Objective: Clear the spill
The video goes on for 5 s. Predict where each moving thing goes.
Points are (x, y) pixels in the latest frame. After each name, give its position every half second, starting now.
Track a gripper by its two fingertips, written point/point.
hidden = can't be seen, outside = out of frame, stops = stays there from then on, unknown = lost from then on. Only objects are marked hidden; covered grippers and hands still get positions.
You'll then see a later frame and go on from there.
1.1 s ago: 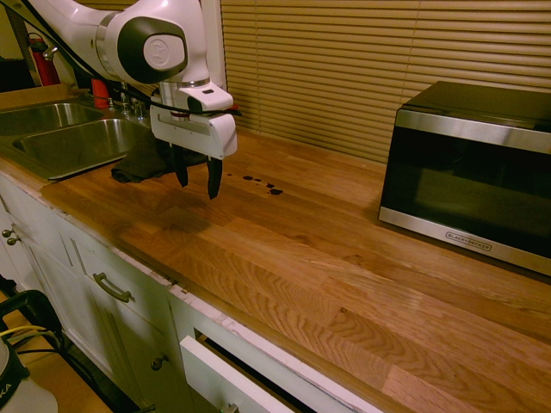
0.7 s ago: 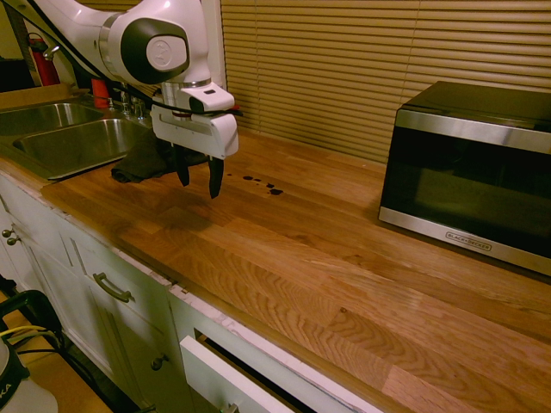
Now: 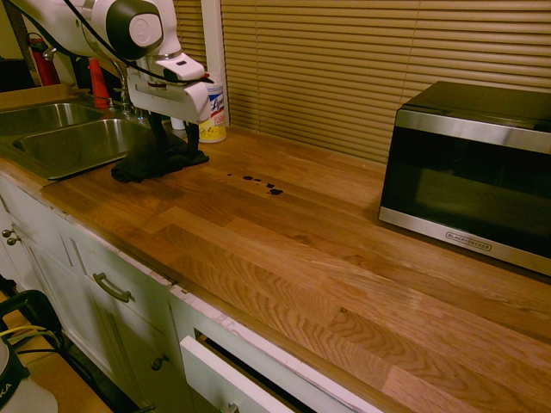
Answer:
dark cloth: (158, 157) (158, 157) (158, 157) (158, 157) (158, 157) (161, 158) (179, 161) (207, 165) (232, 170) (260, 178) (282, 183)
robot gripper: (163, 149)/(192, 158) (140, 138)/(167, 146) (130, 140)/(156, 148) (137, 145)/(156, 151) (146, 151)/(157, 154) (159, 154)/(164, 156) (181, 156)/(187, 158) (211, 160)/(216, 162) (239, 166)/(244, 168) (270, 175)/(275, 177) (292, 182)/(297, 183)

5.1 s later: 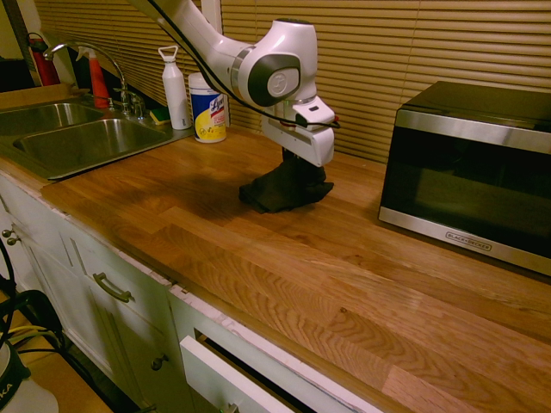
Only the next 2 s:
dark cloth: (288, 185) (252, 172) (203, 163) (170, 157) (160, 153)
robot gripper: (297, 183)/(302, 185) (250, 163)/(255, 164) (197, 154)/(202, 156) (162, 150)/(167, 151) (152, 146)/(157, 148)

